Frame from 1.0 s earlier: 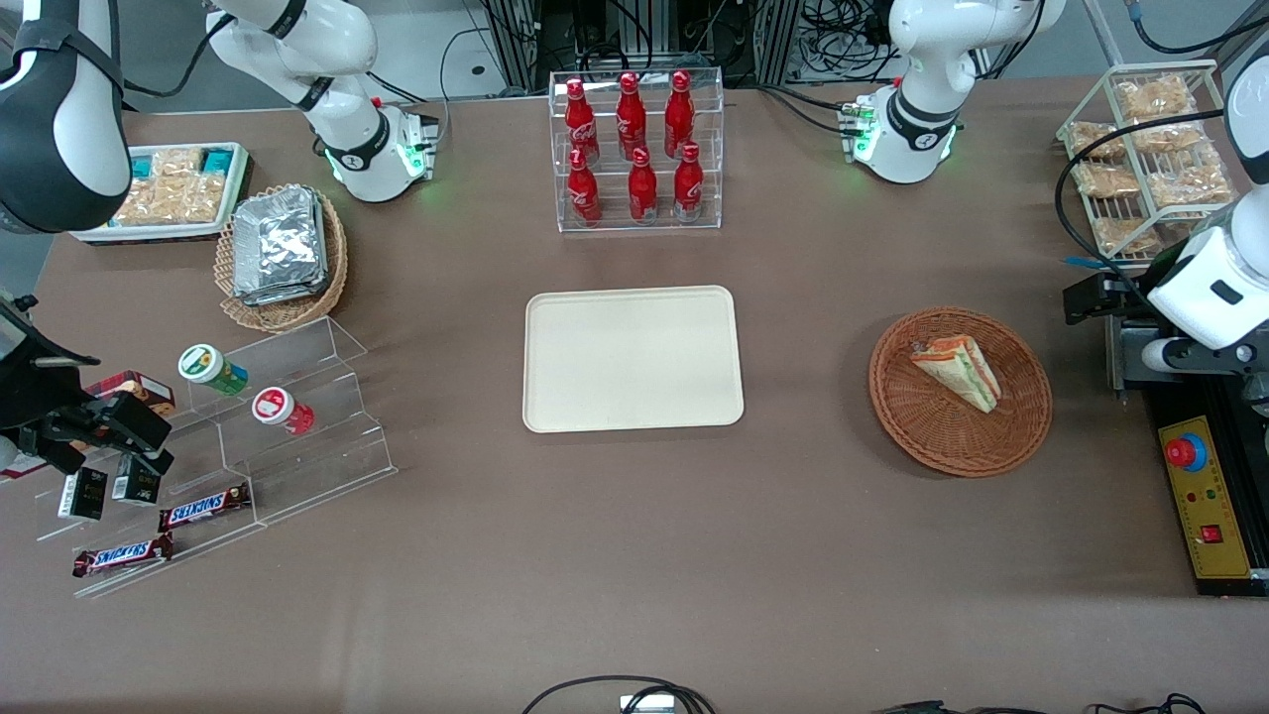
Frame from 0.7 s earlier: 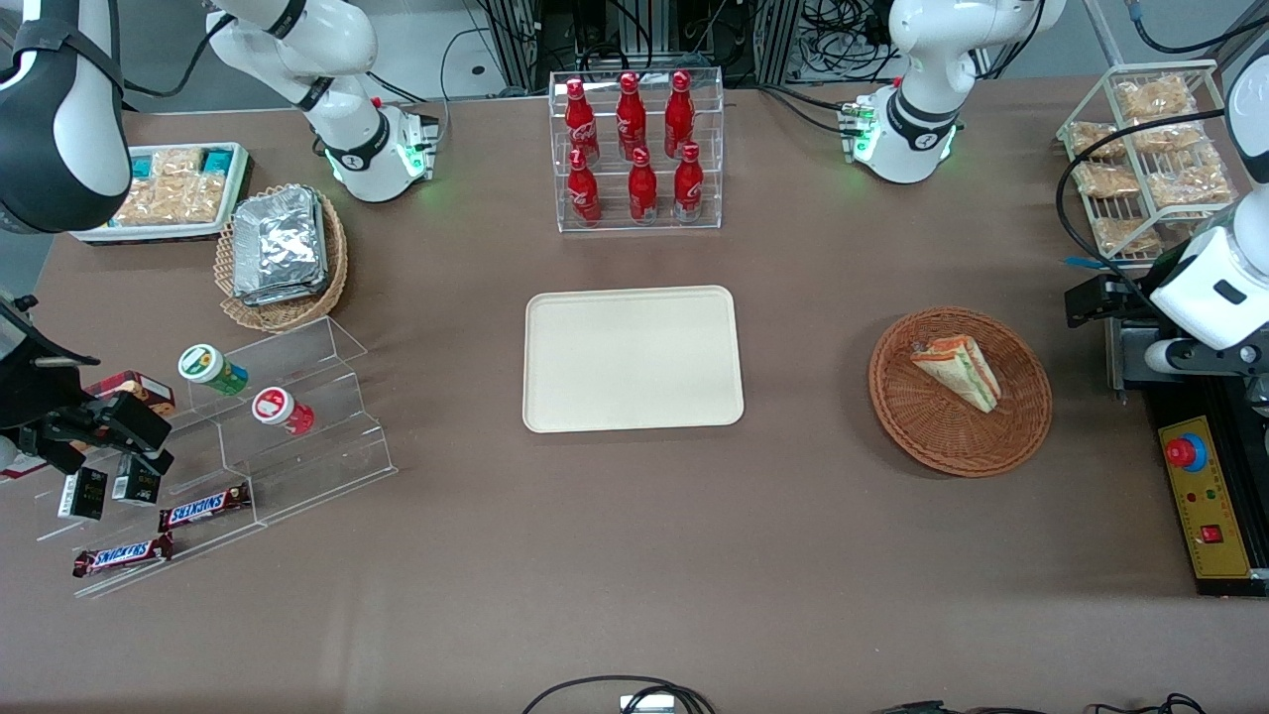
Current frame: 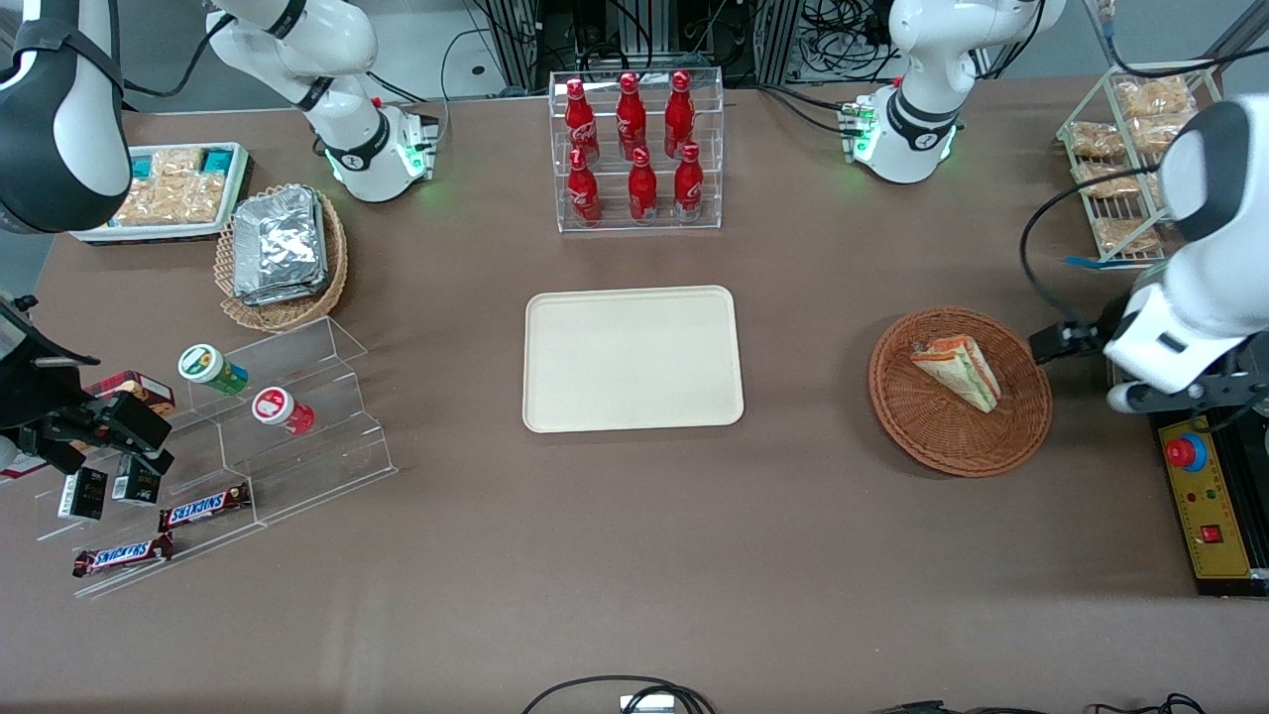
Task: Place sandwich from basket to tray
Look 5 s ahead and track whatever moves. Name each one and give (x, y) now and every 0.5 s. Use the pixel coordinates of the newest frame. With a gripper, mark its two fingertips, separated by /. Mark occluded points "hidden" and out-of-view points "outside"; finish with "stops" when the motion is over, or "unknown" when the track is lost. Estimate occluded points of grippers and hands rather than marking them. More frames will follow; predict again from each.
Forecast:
wrapped triangular sandwich: (958, 371) (958, 371) (958, 371) (958, 371) (958, 371) (958, 370) (958, 368) (914, 362) (851, 354) (789, 347) (732, 349)
gripper: (1040, 357)/(1115, 350) (990, 377)/(1048, 355) (961, 378)/(1008, 349) (950, 375)/(991, 346) (945, 376)/(982, 344) (938, 381)/(969, 349) (943, 372)/(957, 359) (966, 351)/(976, 344) (884, 341)/(897, 339) (775, 312)/(787, 312) (727, 314)/(739, 316)

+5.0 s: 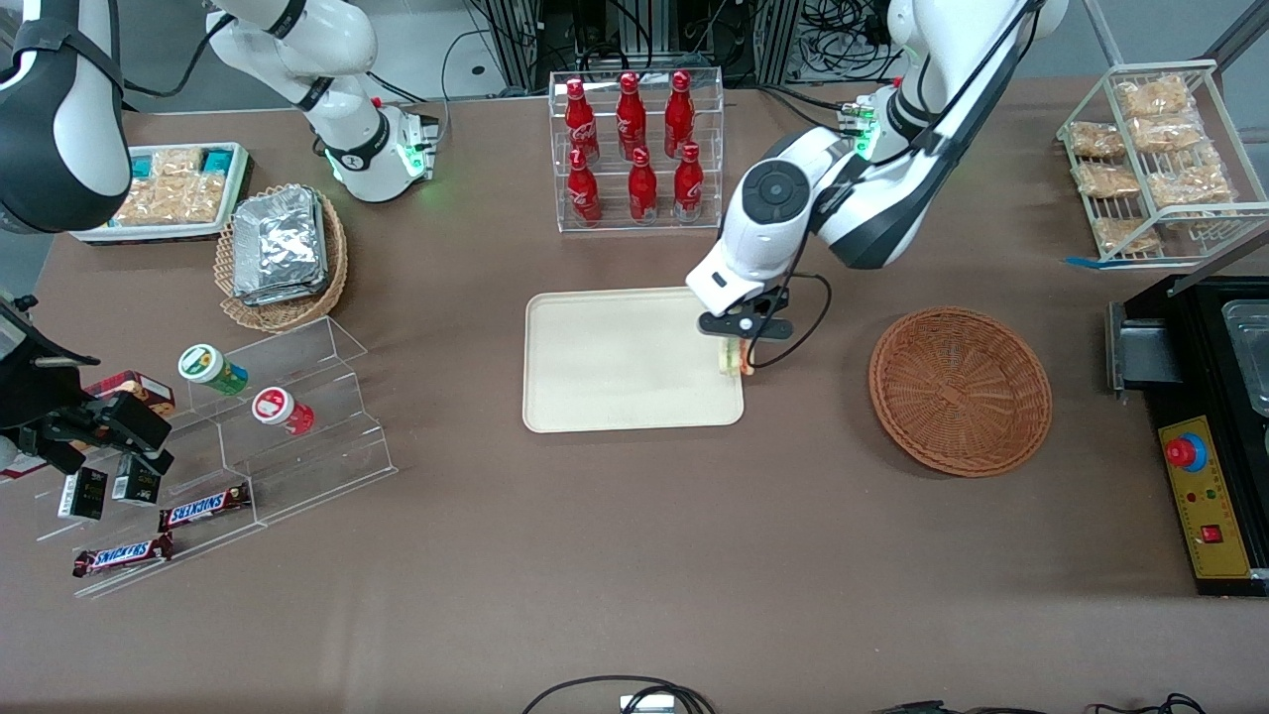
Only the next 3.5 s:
wrapped triangular sandwich: (734, 349) (708, 347) (700, 342) (697, 339) (696, 337) hidden hidden (696, 337)
gripper: (729, 314)/(741, 315) (699, 322)/(710, 323) (691, 325)/(701, 326) (685, 325)/(714, 327) (682, 361)/(737, 356) (752, 406)/(812, 389) (837, 405)/(899, 378) (948, 371)/(1019, 351)

